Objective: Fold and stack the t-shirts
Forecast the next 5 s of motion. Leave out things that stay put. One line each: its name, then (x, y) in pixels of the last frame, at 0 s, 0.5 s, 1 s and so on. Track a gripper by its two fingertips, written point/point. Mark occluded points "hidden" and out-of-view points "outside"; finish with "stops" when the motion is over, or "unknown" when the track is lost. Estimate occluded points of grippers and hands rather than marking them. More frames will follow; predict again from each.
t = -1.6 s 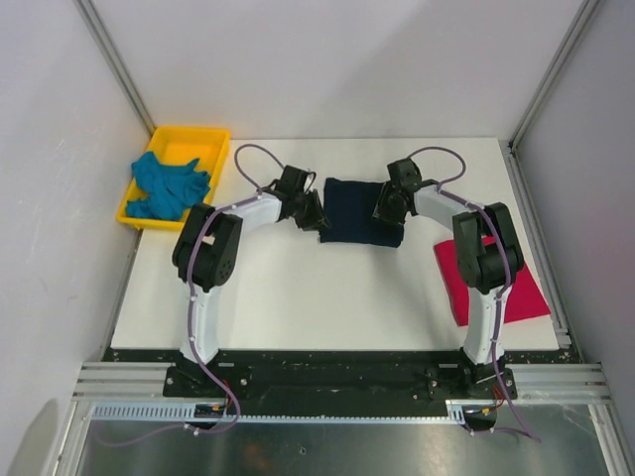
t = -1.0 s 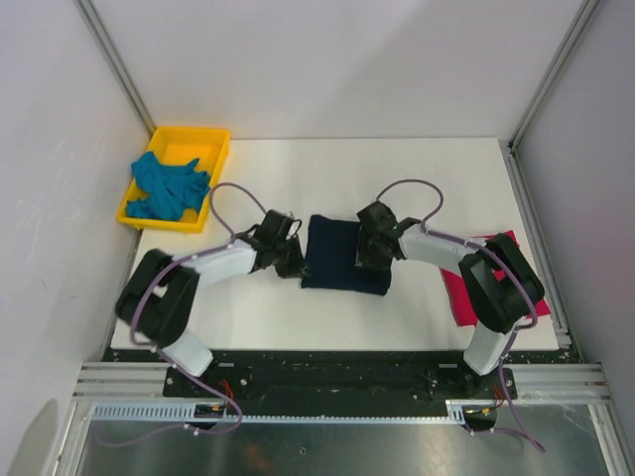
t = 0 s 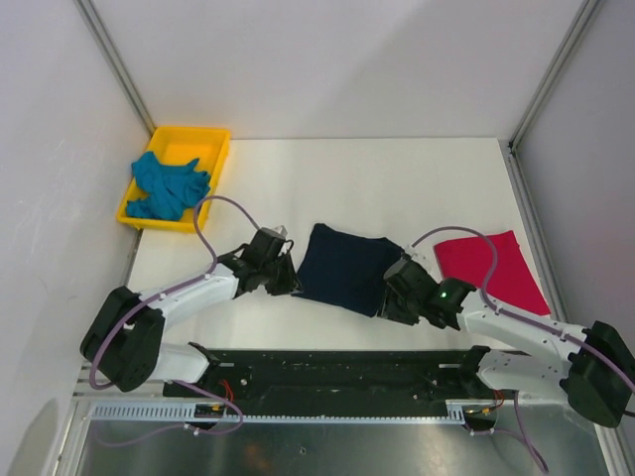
robot's left gripper: (300, 289)/(302, 289) (292, 294)/(297, 292) (289, 295)/(295, 293) (293, 295)/(293, 295) (290, 291)/(290, 291) (289, 287)/(289, 287) (284, 287)/(284, 287) (269, 273)/(278, 270) (315, 241)/(316, 241) (330, 232)/(330, 231) (317, 225)/(318, 224)
robot's right gripper: (379, 314)/(389, 316) (373, 310)/(382, 313) (372, 309)/(378, 312) (375, 310)/(375, 310) (384, 309)/(384, 309) (387, 303)/(387, 303) (373, 331)/(374, 331) (379, 284)/(382, 285) (389, 272)/(391, 273) (391, 277)/(392, 278) (402, 262)/(410, 266)

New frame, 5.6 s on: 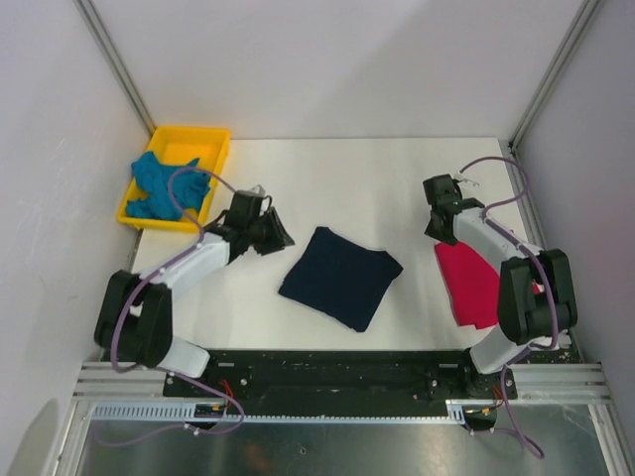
navy folded t-shirt: (339, 280) (339, 280) (339, 280) (327, 283) (314, 286) (303, 289) stops
red folded t-shirt: (490, 279) (490, 279) (490, 279) (466, 265) (442, 252) (423, 241) (418, 238) stops
robot's left gripper: (285, 246)/(293, 243) (273, 278)/(282, 274) (271, 289)/(283, 284) (283, 288)/(284, 287) (260, 296)/(260, 296) (247, 313)/(247, 313) (246, 321)/(246, 321) stops
robot's right gripper: (437, 235)/(446, 239) (436, 249)/(447, 252) (437, 252)/(437, 252) (430, 246)/(430, 246) (407, 228)/(407, 228) (374, 213)/(374, 213) (358, 212)/(377, 217) (350, 257)/(369, 261) (335, 260)/(354, 264) (335, 265)/(354, 270) (337, 271)/(338, 271)

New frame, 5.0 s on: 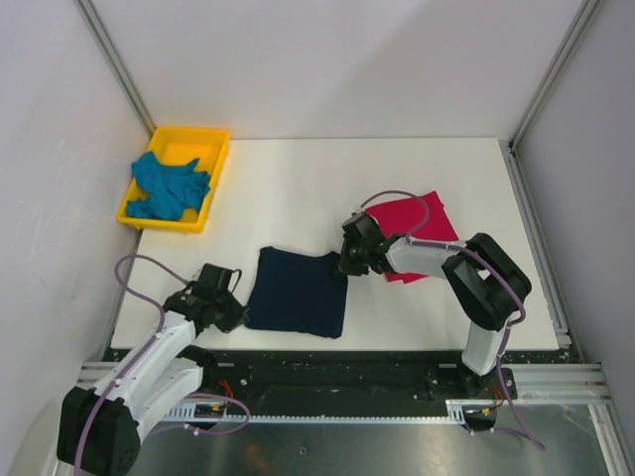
navy folded t-shirt: (301, 292) (305, 283) (306, 279) (317, 265) (328, 251) (339, 238) (390, 212) (415, 206) (420, 209) (423, 213) (421, 225)
robot's left gripper: (246, 318)/(246, 318) (256, 291)/(256, 291) (259, 290)/(259, 290) (259, 291)/(259, 291) (269, 281)/(269, 281) (301, 262)/(301, 262) (357, 237)/(357, 237) (382, 232)/(382, 232) (389, 240)/(389, 240) (393, 242)/(393, 242) (380, 259)/(396, 255)
robot's right gripper: (337, 271)/(338, 271) (342, 259)/(342, 259) (341, 252)/(341, 252) (333, 246)/(333, 246) (343, 234)/(343, 234) (367, 208)/(367, 208) (414, 183)/(414, 183) (433, 175)/(433, 175) (439, 177)/(439, 177) (441, 178)/(441, 178) (433, 176)/(455, 183)

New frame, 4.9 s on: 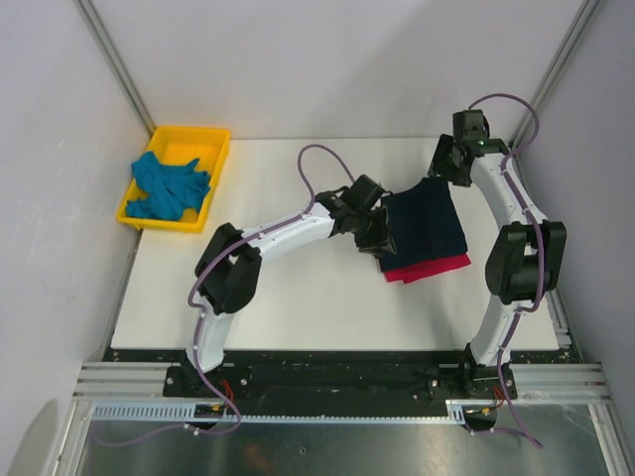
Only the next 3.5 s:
navy folded t-shirt: (422, 225) (416, 227) (416, 227) (416, 227) (416, 227) (419, 230) (436, 242) (465, 264)
red folded t-shirt: (418, 238) (418, 238) (418, 238) (418, 238) (418, 238) (422, 240) (440, 253) (470, 276)
robot's left gripper: (385, 254)/(396, 252) (355, 255)/(378, 250) (307, 254)/(330, 247) (298, 256)/(321, 249) (295, 254)/(317, 247) (293, 253)/(315, 246) (294, 255)/(315, 247) (292, 260)/(314, 252)
robot's right gripper: (434, 176)/(454, 182) (412, 186)/(435, 193) (371, 189)/(393, 194) (366, 197)/(387, 203) (345, 181)/(366, 184) (347, 197)/(367, 201) (369, 206)/(387, 214) (399, 223)/(418, 234)

